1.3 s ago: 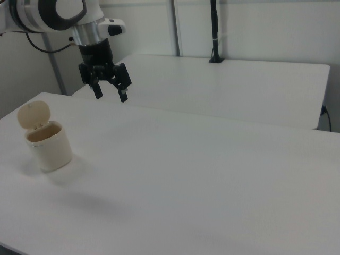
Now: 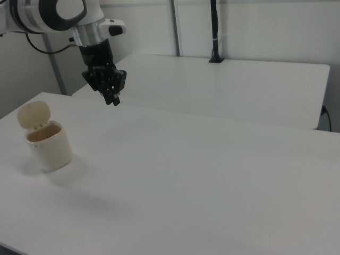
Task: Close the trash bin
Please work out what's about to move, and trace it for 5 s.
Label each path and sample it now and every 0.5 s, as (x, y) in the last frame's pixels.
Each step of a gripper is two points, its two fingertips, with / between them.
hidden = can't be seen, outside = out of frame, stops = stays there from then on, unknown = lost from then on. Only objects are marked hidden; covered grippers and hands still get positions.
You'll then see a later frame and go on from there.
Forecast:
cream trash bin lid: (34, 115) (34, 115) (34, 115) (34, 115) (34, 115) (34, 115) (36, 118) (39, 123) (43, 129) (44, 131) (44, 131)
gripper: (117, 104)/(110, 103) (112, 104)/(112, 104) (93, 99)/(93, 99) (54, 87)/(53, 87) (32, 88)/(32, 88) (27, 96)/(27, 96) (28, 100)/(27, 100) (38, 112)/(37, 112) (48, 130)/(48, 130) (50, 134)/(50, 134) (56, 120)/(56, 120)

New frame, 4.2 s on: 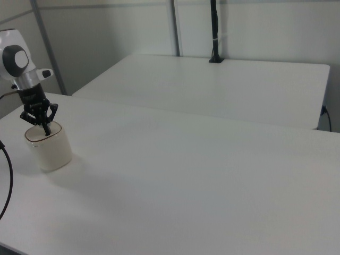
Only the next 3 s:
gripper: (49, 133)/(49, 133) (50, 133)/(50, 133) (63, 107)/(63, 107) (103, 98)/(102, 98) (115, 105)/(112, 104) (122, 104)/(107, 102) (124, 102)/(102, 99)

